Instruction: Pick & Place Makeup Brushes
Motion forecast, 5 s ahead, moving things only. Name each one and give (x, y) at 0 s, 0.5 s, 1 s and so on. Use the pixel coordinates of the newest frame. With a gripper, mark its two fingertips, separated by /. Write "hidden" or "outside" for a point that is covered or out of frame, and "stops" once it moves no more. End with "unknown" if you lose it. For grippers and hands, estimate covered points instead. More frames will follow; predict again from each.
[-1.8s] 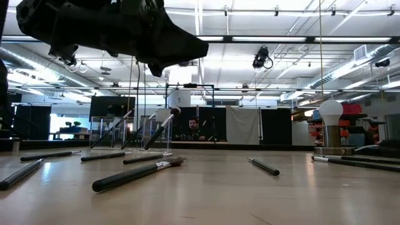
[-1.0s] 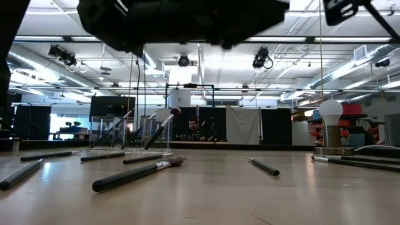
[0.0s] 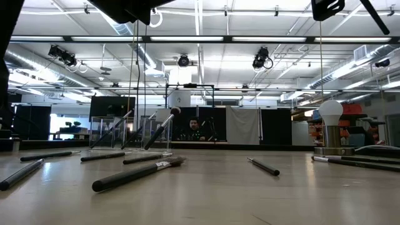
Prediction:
slim black makeup brush: (365, 2) (365, 2) hidden (146, 75) (116, 106) (111, 116) (101, 125) stops
clear acrylic brush holder: (131, 133) (131, 133) (131, 133) (131, 133) (131, 133) (131, 133) (119, 134) stops
thick round powder brush: (162, 129) (162, 129) (162, 129) (162, 129) (162, 129) (162, 129) (151, 128) stops
fine-tipped black makeup brush: (139, 130) (139, 130) (139, 130) (139, 130) (139, 130) (139, 130) (127, 129) stops
medium black and silver makeup brush: (113, 128) (113, 128) (113, 128) (113, 128) (113, 128) (113, 128) (101, 128) stops
robot's left gripper: outside outside (231, 6)/(231, 5) (146, 44)/(146, 44) (125, 88)/(126, 88) (123, 96)/(124, 95) (122, 107)/(124, 107) (123, 100)/(129, 100) (163, 45)/(166, 39) (187, 11)/(186, 3) (208, 17)/(210, 11)
robot's right gripper: outside outside outside (336, 3)/(321, 15) outside/(313, 9) outside/(311, 10) outside/(311, 11) outside/(311, 11) (324, 8)/(312, 18) (311, 43)/(304, 50) (308, 46)/(302, 52)

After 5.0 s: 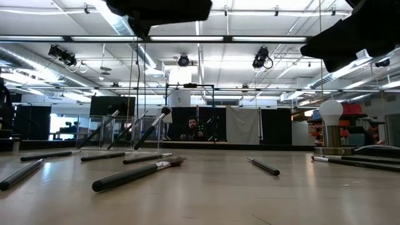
slim black makeup brush: (148, 158) (148, 158) (148, 158) (148, 158) (141, 157) (139, 157) (146, 150) (163, 131) (180, 111) (202, 89) (224, 67)
robot's left gripper: (208, 17)/(210, 11) (155, 101)/(164, 96) (152, 136)/(163, 135) (154, 155)/(165, 156) (145, 166)/(149, 167) (138, 160)/(145, 160) (138, 168)/(140, 169) (139, 161)/(140, 161) (193, 109)/(193, 109) (231, 54)/(232, 54) (231, 55)/(233, 54)
robot's right gripper: (308, 46)/(302, 52) (309, 52)/(303, 57) (309, 51)/(302, 56) (309, 51)/(302, 56) (309, 51)/(302, 56) (309, 51)/(302, 56) (309, 51)/(302, 56) (309, 51)/(302, 56) (297, 72)/(292, 76) (252, 53)/(251, 62) (248, 45)/(247, 51)

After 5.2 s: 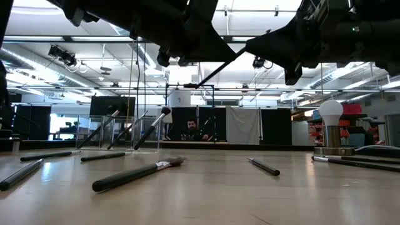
slim black makeup brush: (233, 58) (235, 67) (236, 77) (191, 80) (146, 83) (141, 96) (133, 112) (125, 128) stops
robot's left gripper: (232, 58)/(233, 57) (237, 74)/(247, 68) (244, 72)/(244, 71) (206, 73)/(207, 73) (150, 78)/(151, 78) (144, 92)/(145, 92) (141, 105)/(144, 104) (148, 93)/(153, 92) (169, 41)/(170, 39) (138, 95)/(141, 94) (113, 145)/(124, 146)
robot's right gripper: (248, 45)/(247, 47) (248, 49)/(248, 49) (247, 61)/(247, 61) (249, 69)/(248, 75) (250, 69)/(249, 76) (250, 69)/(249, 76) (250, 69)/(249, 76) (250, 70)/(249, 77) (251, 74)/(250, 81) stops

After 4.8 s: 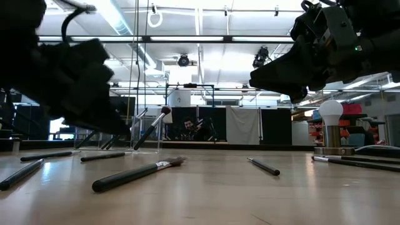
slim black makeup brush: (106, 156) (107, 156) (109, 156) (130, 134) (188, 67) (225, 26) (233, 19) (236, 40) (235, 65) (222, 71) (168, 95)
robot's left gripper: (117, 133)/(127, 133) (113, 158)/(123, 159) (109, 164)/(110, 164) (124, 147)/(125, 147) (208, 54)/(209, 52) (236, 17)/(236, 15) (236, 17)/(237, 15) (229, 61)/(235, 55) (242, 67)/(249, 65) (240, 73)/(241, 73) (177, 79)/(178, 78)
robot's right gripper: (251, 76)/(250, 83) (251, 77)/(250, 83) (251, 78)/(250, 84) (251, 77)/(250, 83) (252, 90)/(250, 96) (258, 20)/(249, 32) (245, 9)/(241, 15) (244, 32)/(243, 33) (238, 53)/(238, 54) (240, 50)/(239, 55) (261, 37)/(258, 46)

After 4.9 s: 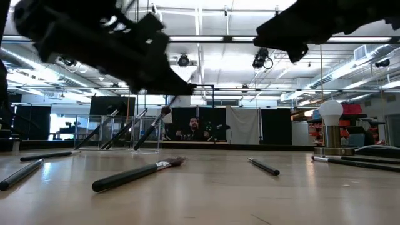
slim black makeup brush: (176, 97) (137, 87) (111, 92) (106, 111) (101, 117) (97, 122) stops
robot's left gripper: (191, 90)/(192, 90) (134, 62)/(135, 61) (121, 91)/(121, 91) (118, 112)/(119, 112) (117, 113)/(123, 112) (149, 67)/(153, 64) (160, 61)/(161, 58) (173, 100)/(174, 99) (175, 108)/(176, 108) (176, 107)/(178, 106) (178, 103)/(179, 102)
robot's right gripper: (258, 33)/(255, 42) (263, 36)/(260, 45) (263, 35)/(260, 44) (263, 35)/(260, 44) (263, 36)/(260, 44) (264, 38)/(260, 46) (267, 66)/(264, 72) (315, 110)/(314, 116) (329, 120)/(332, 121) (336, 146)/(343, 146) (337, 157)/(341, 157)

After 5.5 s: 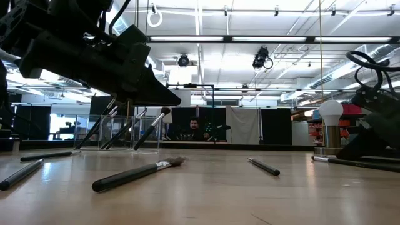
long black makeup brush: (364, 160) (354, 152) (334, 107) (310, 31) (304, 1) (302, 3) (278, 16) (215, 52) (157, 90) (152, 115) (151, 116)
robot's left gripper: (178, 103)/(179, 102) (179, 101)/(181, 100) (195, 80)/(196, 78) (253, 50)/(254, 47) outside outside (296, 37)/(297, 36) (208, 65)/(209, 64) (159, 100)/(160, 100) (152, 125)/(153, 125) (150, 126)/(152, 126)
robot's right gripper: (341, 162)/(342, 162) (334, 156)/(334, 156) (300, 111)/(300, 111) outside outside outside outside outside outside stops

